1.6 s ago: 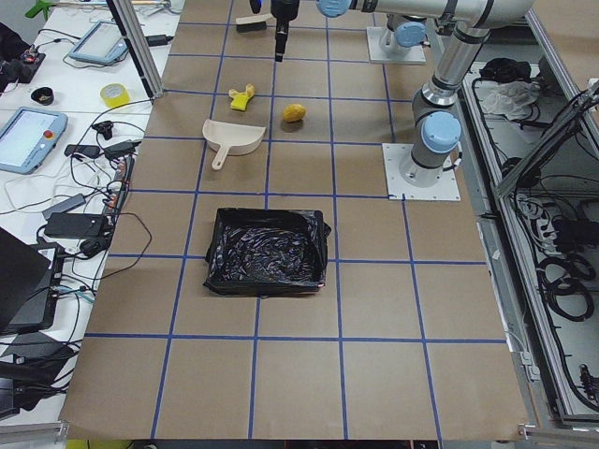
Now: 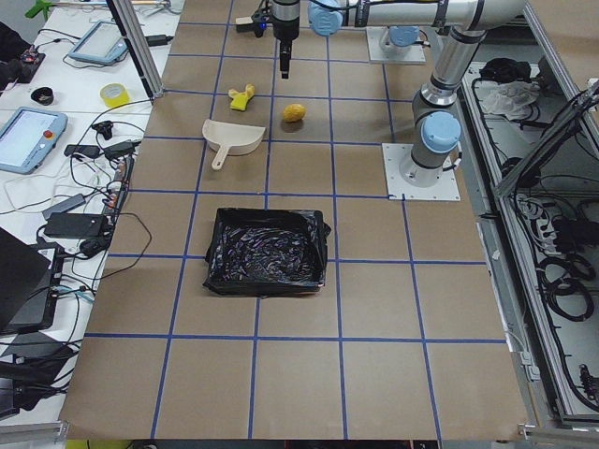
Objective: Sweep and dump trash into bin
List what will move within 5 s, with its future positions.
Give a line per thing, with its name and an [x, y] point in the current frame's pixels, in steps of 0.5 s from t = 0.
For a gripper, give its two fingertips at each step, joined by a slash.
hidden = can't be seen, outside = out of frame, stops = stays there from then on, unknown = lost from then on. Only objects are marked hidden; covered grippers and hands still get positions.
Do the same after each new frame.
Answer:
beige hand brush with black bristles: [259, 21] [259, 21] [259, 21] [259, 21] [259, 21] [259, 21] [259, 21] [259, 21] [258, 25] [253, 36] [253, 50]
robot's left gripper: [286, 79]/[287, 61] [274, 99]/[282, 83] [240, 126]/[261, 116] [224, 142]/[249, 139] [213, 151]/[238, 151] [214, 154]/[237, 156] [216, 155]/[237, 157] [220, 157]/[228, 158] [218, 155]/[227, 156] [222, 155]/[230, 156] [224, 155]/[233, 156]
robot's right gripper: outside outside outside [281, 5]/outside [280, 13]/[275, 3] [283, 18]/[278, 9] [283, 19]/[279, 12] [282, 17]/[280, 14] [279, 16]/[278, 13] [274, 31]/[274, 28] [275, 52]/[276, 48]

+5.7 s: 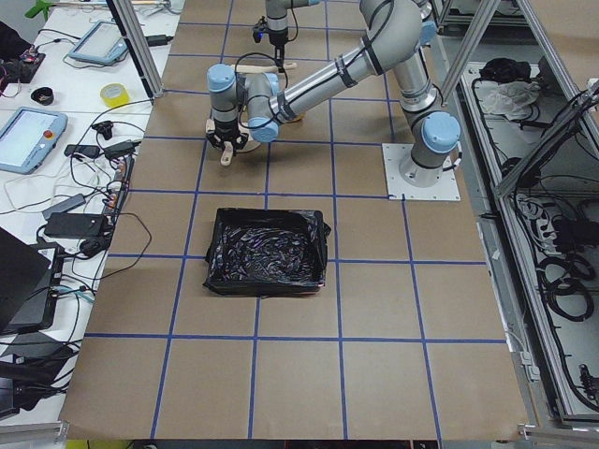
beige dustpan: [234, 137] [234, 137] [234, 137] [234, 137] [235, 136] [237, 135] [249, 137] [277, 136] [289, 139] stops
beige hand brush with black bristles: [261, 72] hidden hidden hidden hidden hidden [275, 70] [280, 79] [288, 89] [290, 100] [286, 112]
yellow sponge piece: hidden hidden [241, 130] [239, 132] [236, 135] [234, 137] hidden [289, 138] [291, 141] stops
robot's left gripper: [226, 154]/[235, 155] [227, 155]/[235, 155] [227, 155]/[236, 155] [227, 155]/[235, 155] [226, 153]/[235, 154] [226, 153]/[235, 154] [239, 157]/[248, 157] [273, 152]/[282, 152] [286, 155]/[295, 156] stops
robot's right gripper: [282, 74]/[282, 71] [279, 92]/[280, 88] [270, 114]/[272, 110] [271, 132]/[273, 128] [271, 120]/[273, 116] [272, 92]/[274, 88] [290, 73]/[291, 69] [303, 78]/[304, 74] [315, 91]/[316, 87] [318, 99]/[319, 95] [313, 117]/[315, 114]

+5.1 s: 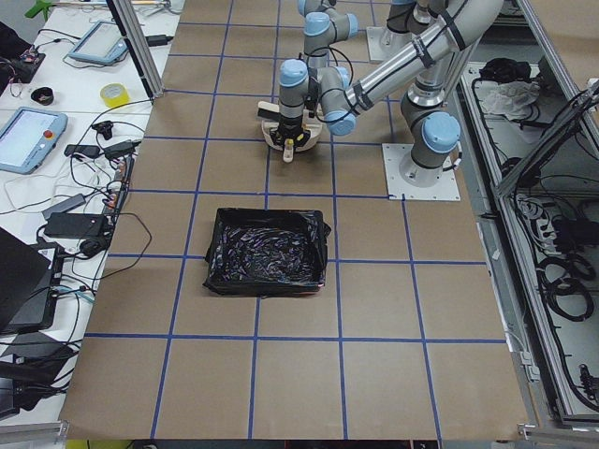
beige dustpan: [290, 137] [288, 136] [286, 135] [281, 133] [271, 131] [258, 131] [246, 131] [245, 140] [245, 148] [246, 163] [254, 195]
beige hand brush with black bristles: [285, 114] [283, 112] [278, 103] [270, 75] [262, 53] [254, 33] [247, 15] [249, 18] [250, 20] stops
yellow sponge piece: [294, 139] [292, 139] [291, 138] hidden hidden hidden hidden hidden hidden [264, 161] [274, 194]
pale curved bread piece: hidden hidden hidden hidden hidden hidden [241, 124] [240, 134] [240, 144] [241, 159] [250, 192]
orange-yellow potato-shaped lump: hidden hidden hidden hidden hidden hidden [254, 118] [256, 126] [258, 134] [262, 147] [272, 177]
robot's left gripper: [285, 152]/[294, 153] [284, 152]/[292, 153] [281, 151]/[290, 152] [278, 147]/[287, 148] [270, 144]/[279, 144] [264, 141]/[273, 140] [254, 140]/[263, 139] [248, 147]/[257, 145] [253, 163]/[263, 161] [262, 179]/[273, 177] [266, 205]/[277, 203]
robot's right gripper: [311, 119]/[313, 116] [309, 122]/[311, 119] [307, 111]/[309, 107] [300, 80]/[301, 76] [281, 42]/[282, 37] [269, 14]/[269, 10] [269, 16]/[269, 13] [271, 21]/[271, 17] stops

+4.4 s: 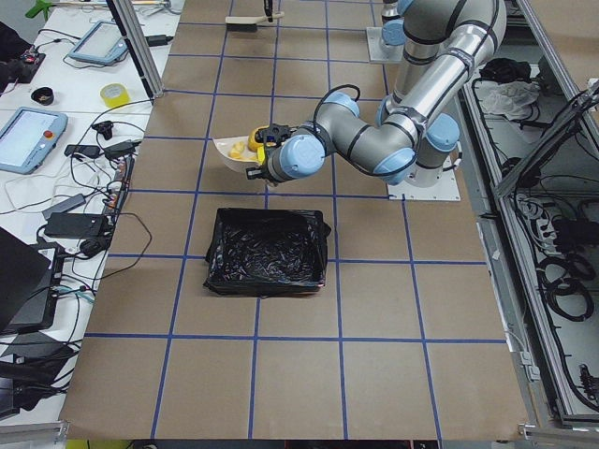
beige dustpan: [244, 155] [252, 188] [260, 220] [270, 242] [281, 253] [293, 264] [272, 244] [249, 220] [227, 199] hidden hidden
yellow sponge piece: [262, 153] [272, 186] [281, 219] [286, 237] hidden hidden hidden hidden [298, 259] stops
pale curved bread piece: [240, 152] [248, 184] [256, 217] [262, 237] [266, 243] [269, 249] [263, 245] [256, 240] [250, 235] stops
orange-yellow potato-shaped lump: [259, 139] [270, 170] [281, 200] [286, 217] hidden hidden hidden hidden [287, 241] stops
robot's left gripper: [260, 174]/[270, 172] [266, 198]/[277, 196] [270, 235]/[282, 233] [281, 271]/[294, 270] [289, 286]/[302, 284] [289, 283]/[302, 281] [283, 278]/[296, 276] [256, 247]/[269, 245] [237, 213]/[249, 211] [217, 179]/[227, 179] [209, 165]/[219, 165]
robot's right gripper: [272, 22]/[272, 19] [272, 23]/[273, 19] [272, 24]/[273, 17] [270, 18]/[271, 5] [266, 6]/outside [261, 2]/outside [260, 0]/outside outside outside outside outside

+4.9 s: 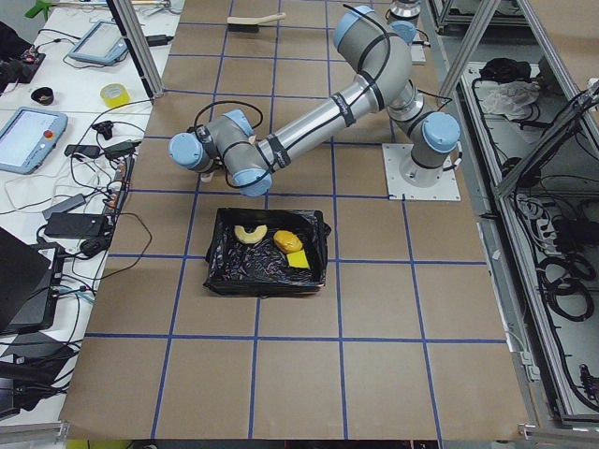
robot's left gripper: [210, 166]/[219, 167] [214, 156]/[223, 156] [222, 154]/[231, 154] [223, 154]/[232, 154] [213, 149]/[237, 149] [226, 129]/[250, 121] [248, 117]/[267, 100] [247, 99]/[257, 80] [260, 72]/[266, 54] [271, 58]/[275, 41] [282, 63]/[284, 45]

